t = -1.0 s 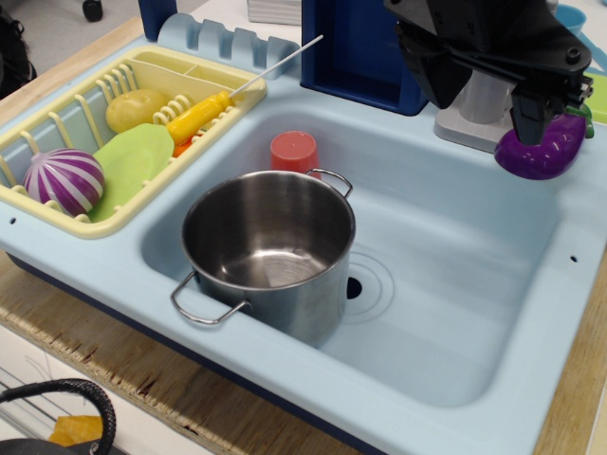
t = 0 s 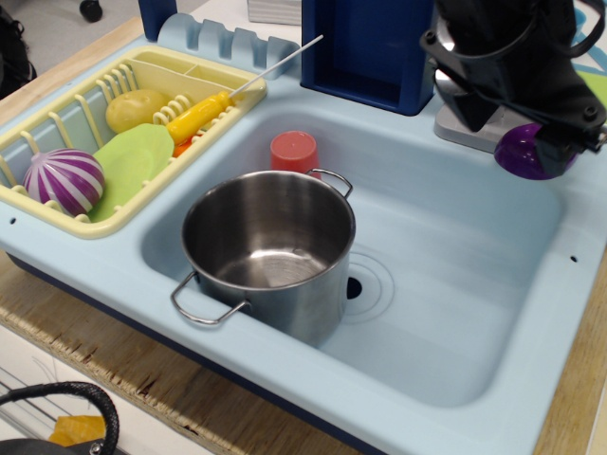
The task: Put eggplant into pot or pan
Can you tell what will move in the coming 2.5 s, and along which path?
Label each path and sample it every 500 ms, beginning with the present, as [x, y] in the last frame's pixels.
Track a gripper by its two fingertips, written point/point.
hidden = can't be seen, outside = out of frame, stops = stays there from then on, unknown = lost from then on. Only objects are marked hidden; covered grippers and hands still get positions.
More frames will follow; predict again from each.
purple toy eggplant: [542, 145] [542, 145] [542, 146] [500, 136] [380, 131] [308, 133]
black robot gripper: [475, 131]/[555, 174] [497, 132]/[573, 173] [513, 134]/[580, 171] [474, 122]/[541, 159] [354, 115]/[425, 149] [279, 123]/[357, 154]

